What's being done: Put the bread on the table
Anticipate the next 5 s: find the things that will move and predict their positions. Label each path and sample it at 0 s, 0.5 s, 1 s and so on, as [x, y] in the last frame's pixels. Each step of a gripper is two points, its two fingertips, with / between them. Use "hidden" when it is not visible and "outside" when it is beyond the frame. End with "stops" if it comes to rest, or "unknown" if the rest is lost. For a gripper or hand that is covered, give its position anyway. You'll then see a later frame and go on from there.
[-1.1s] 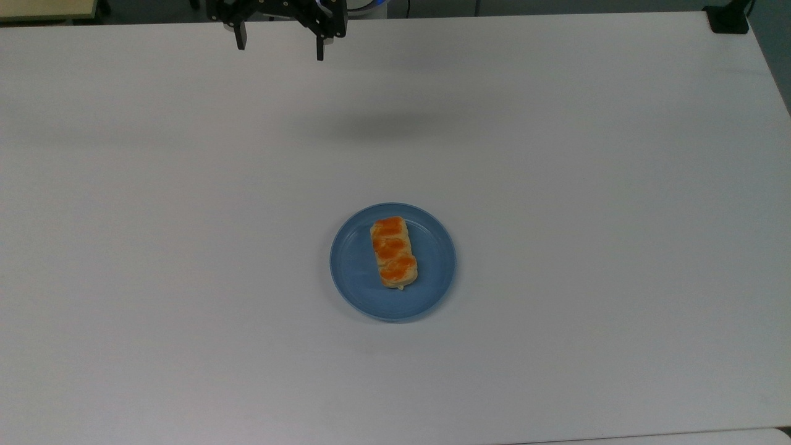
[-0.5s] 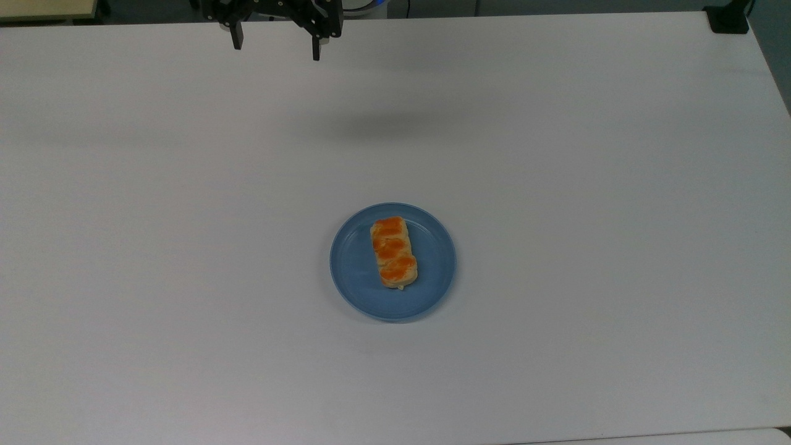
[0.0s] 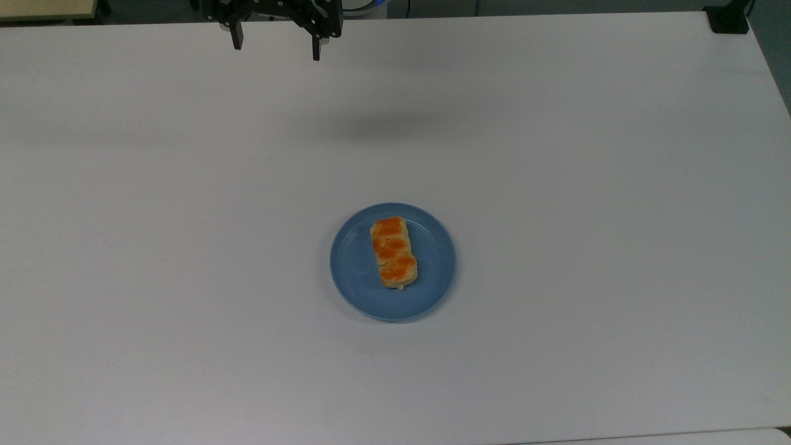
orange-topped bread loaf: [394, 253] [394, 253] [394, 253] [394, 253] [394, 253] [392, 253] [389, 250] [389, 231] [384, 151] [386, 130] [383, 137]
gripper: [243, 45]/[313, 54] [245, 45]/[315, 54] [266, 74]/[335, 79] [321, 157]/[385, 156] [360, 226]/[417, 222] [366, 251]/[420, 250] [379, 257]/[401, 256] [376, 234]/[400, 234] [370, 156]/[394, 155] [372, 132]/[396, 131] [357, 143]/[402, 140]

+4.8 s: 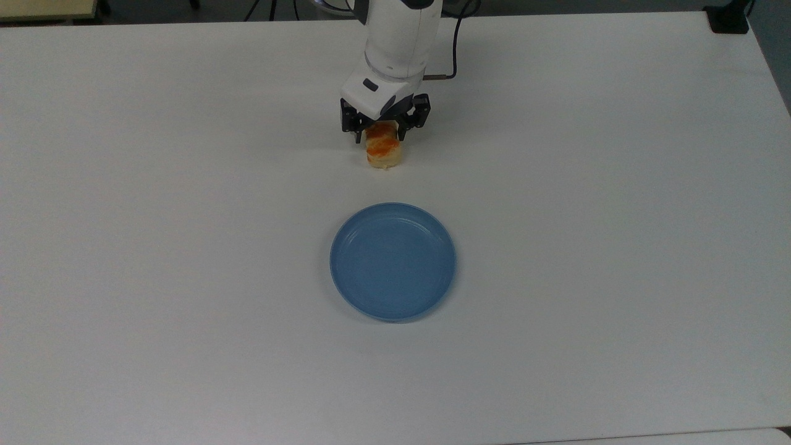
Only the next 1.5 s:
gripper: [360, 141]/[400, 138] [355, 143]/[405, 141] [345, 107]/[405, 109] [317, 59]/[383, 66]

